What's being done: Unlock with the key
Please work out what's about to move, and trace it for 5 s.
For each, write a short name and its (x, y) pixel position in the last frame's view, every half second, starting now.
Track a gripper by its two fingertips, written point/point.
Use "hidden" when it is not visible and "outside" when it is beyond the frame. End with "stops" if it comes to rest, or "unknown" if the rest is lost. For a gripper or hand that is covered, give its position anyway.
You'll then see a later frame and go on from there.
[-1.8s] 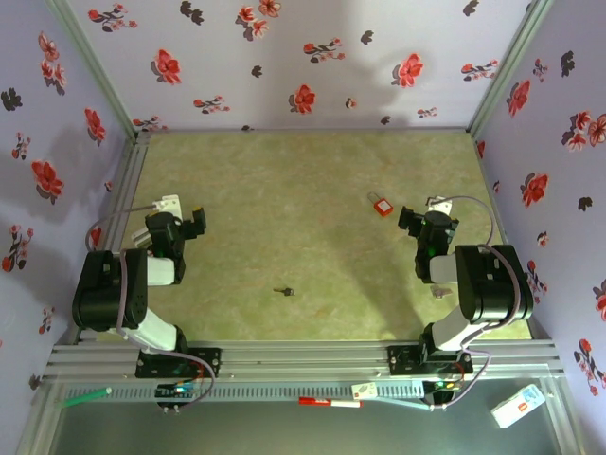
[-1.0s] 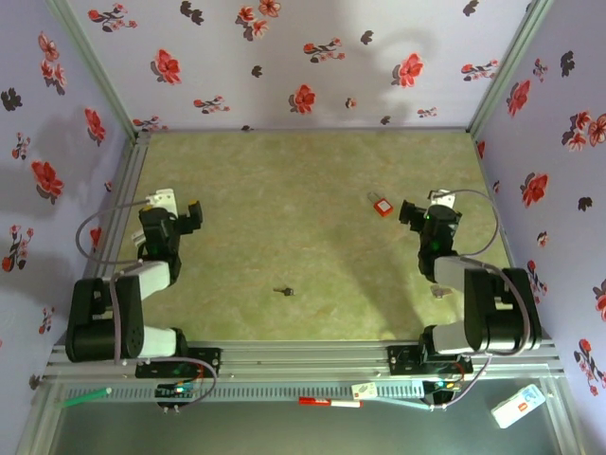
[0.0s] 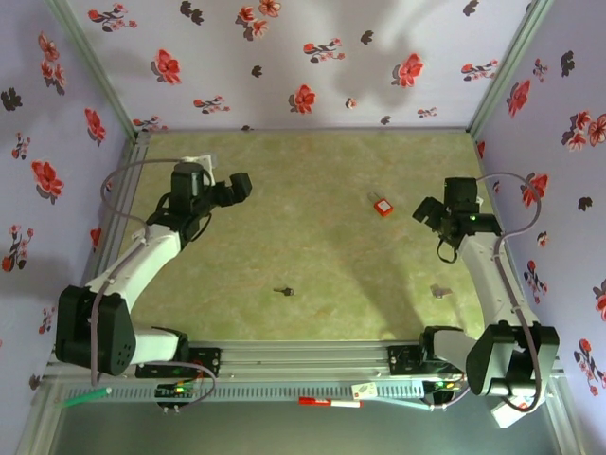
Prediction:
silver key with ring: (440, 292) (440, 292) (440, 292) (440, 292) (440, 292) (440, 292) (440, 292) (436, 289) (431, 285) (420, 285) (417, 285)
robot's left gripper: (216, 184)/(246, 178) (234, 181)/(261, 174) (241, 170)/(266, 160) (239, 190)/(264, 177) (237, 198)/(262, 185) (238, 199)/(261, 182) (237, 201)/(260, 183) (236, 205)/(259, 188) (234, 214)/(257, 198) (233, 222)/(255, 206) (233, 220)/(255, 205)
robot's right gripper: (426, 214)/(455, 235) (457, 235)/(480, 258) (454, 254)/(474, 276) (451, 258)/(470, 280) (448, 271)/(466, 291) (442, 277)/(457, 295) (437, 279)/(449, 295) (431, 278)/(444, 295) (430, 279)/(436, 285) (421, 281)/(421, 281) (414, 278)/(417, 281)

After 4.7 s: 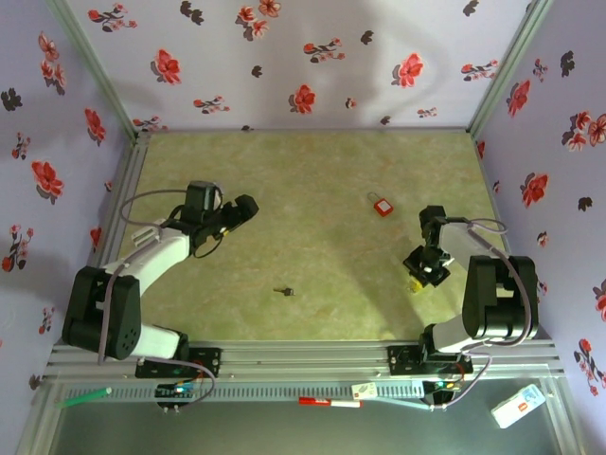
silver key with ring: (417, 285) (417, 285) hidden hidden hidden hidden (419, 286) (419, 286) (420, 287) hidden (319, 169)
robot's left gripper: (233, 222)/(254, 207) (234, 220)/(255, 205) (238, 218)/(258, 203) (238, 215)/(259, 200) (242, 216)/(263, 202) (246, 216)/(267, 202) (250, 215)/(270, 201) (251, 214)/(270, 200) (252, 210)/(271, 197) (269, 189)/(283, 171) (308, 178)/(312, 152)
robot's right gripper: (418, 282)/(418, 282) (412, 273)/(423, 283) (403, 292)/(414, 303) (405, 291)/(413, 299) (411, 294)/(411, 294) (412, 290)/(412, 291) (417, 279)/(424, 288) (416, 286)/(422, 292) (419, 291)/(420, 291) (389, 230)/(389, 230) (321, 168)/(321, 168)

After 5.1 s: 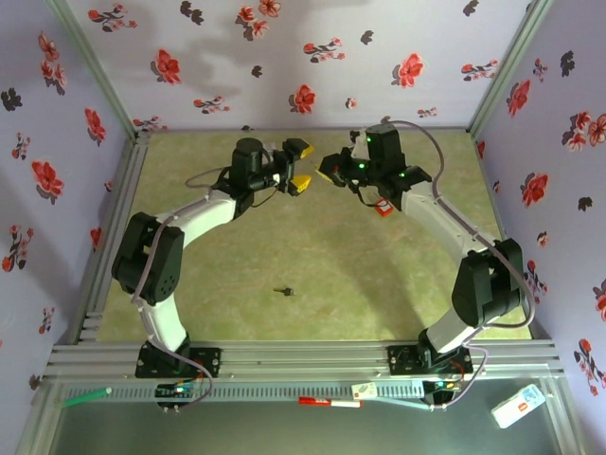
silver key with ring: (319, 169) (314, 172) (316, 172) (316, 173) (312, 173) (309, 162) (312, 148) (313, 151) (313, 156) (314, 164) (321, 170)
robot's left gripper: (309, 176)/(312, 149) (313, 172)/(313, 148) (326, 181)/(325, 155) (322, 169)/(322, 161) (318, 170)/(318, 169) (311, 146)/(311, 145) (316, 132)/(316, 132) (320, 135)/(320, 134) (318, 139)/(319, 133) (206, 174)/(221, 150) (151, 247)/(181, 232)
robot's right gripper: (318, 169)/(318, 169) (313, 171)/(314, 171) (316, 172)/(316, 172) (316, 178)/(316, 178) (316, 181)/(316, 181) (317, 150)/(320, 164) (316, 145)/(316, 156) (313, 147)/(313, 151) (312, 150)/(312, 150) (315, 158)/(315, 159) (322, 167)/(322, 167)

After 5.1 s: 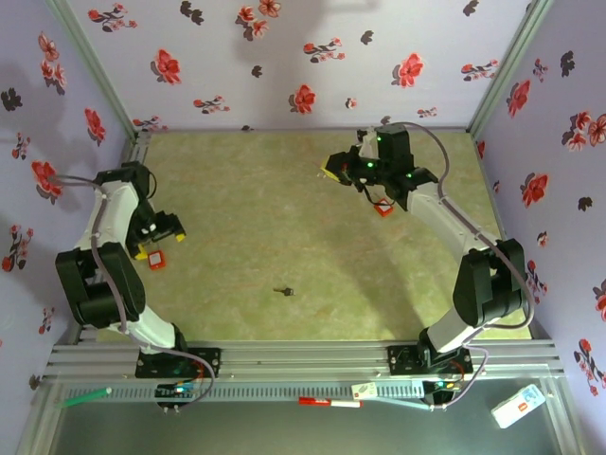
silver key with ring: (322, 172) (325, 176) (325, 178) (325, 178) (325, 177) (321, 176) (297, 176) (283, 175) stops
red padlock: (155, 257) (155, 257) (155, 257) (158, 253) (173, 236) (194, 216) (234, 186) (258, 168) (263, 169) (267, 168) (269, 168)
robot's left gripper: (148, 254)/(177, 240) (147, 270)/(171, 257) (148, 262)/(168, 253) (148, 262)/(164, 255) (152, 260)/(163, 255) (196, 212)/(203, 202) (248, 178)/(249, 165) (260, 172)/(260, 159) (264, 173)/(264, 160) (268, 173)/(268, 160) (271, 172)/(271, 159)
robot's right gripper: (323, 167)/(323, 167) (326, 173)/(326, 173) (326, 174)/(326, 175) (326, 174)/(326, 174) (326, 173)/(326, 173) (323, 174)/(323, 174) (289, 173)/(290, 173) (284, 173)/(284, 173) stops

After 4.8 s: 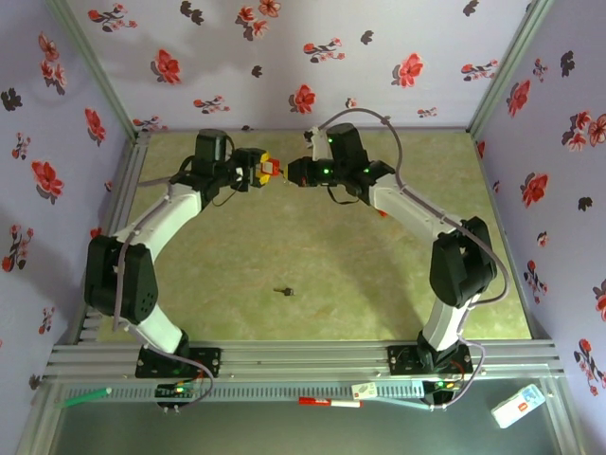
silver key with ring: (285, 174) (286, 173) (284, 169) (284, 170) (283, 170) (277, 165) (271, 160) (268, 158) (267, 162) (266, 175) (268, 190)
red padlock: (268, 167) (272, 170) (271, 163) (272, 163) (273, 164) (267, 157) (261, 149) (259, 147) (258, 152) (255, 166) (258, 183)
robot's left gripper: (269, 172)/(270, 159) (273, 175)/(274, 162) (273, 167)/(273, 154) (275, 172)/(276, 160) (275, 167)/(276, 155) (264, 163)/(268, 152) (258, 150)/(263, 138) (252, 146)/(259, 135) (256, 145)/(264, 134) (253, 168)/(257, 156) (255, 181)/(259, 169)
robot's right gripper: (285, 174)/(285, 174) (285, 176)/(285, 176) (282, 168)/(282, 168) (283, 174)/(283, 174) (283, 170)/(283, 170) (275, 168)/(276, 168) (269, 157)/(269, 157) (263, 155)/(263, 155) (265, 153)/(265, 153) (262, 170)/(267, 172) (266, 176)/(273, 179)

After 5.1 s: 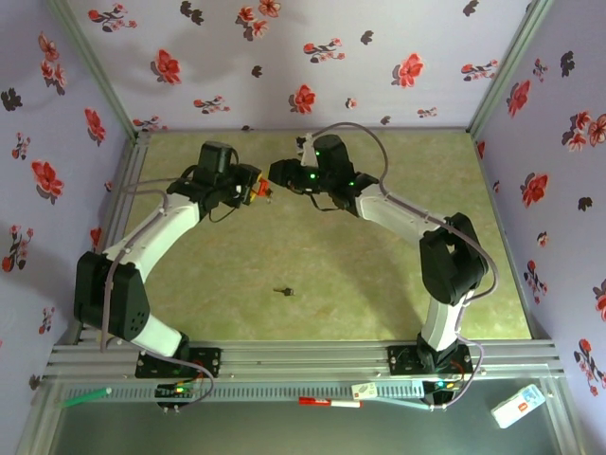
silver key with ring: (268, 193) (263, 196) (263, 195) (263, 194) (265, 193) (268, 192) (269, 181) (268, 163) (269, 150) (269, 174) (269, 180)
red padlock: (259, 187) (254, 189) (254, 187) (253, 187) (255, 186) (259, 185) (259, 174) (258, 156) (258, 146) (260, 170) (259, 174)
robot's left gripper: (255, 188)/(259, 176) (250, 191)/(254, 180) (250, 190)/(254, 178) (250, 189)/(253, 177) (250, 189)/(253, 178) (255, 187)/(258, 175) (261, 184)/(263, 172) (258, 160)/(258, 148) (257, 148)/(257, 136) (258, 171)/(259, 159) (256, 176)/(258, 164)
robot's right gripper: (267, 174)/(275, 178) (266, 175)/(273, 178) (260, 188)/(267, 190) (262, 191)/(266, 193) (264, 192)/(264, 192) (265, 189)/(266, 189) (270, 184)/(270, 184) (266, 160)/(266, 160) (265, 144)/(265, 144) (263, 163)/(269, 166) (268, 180)/(274, 183)

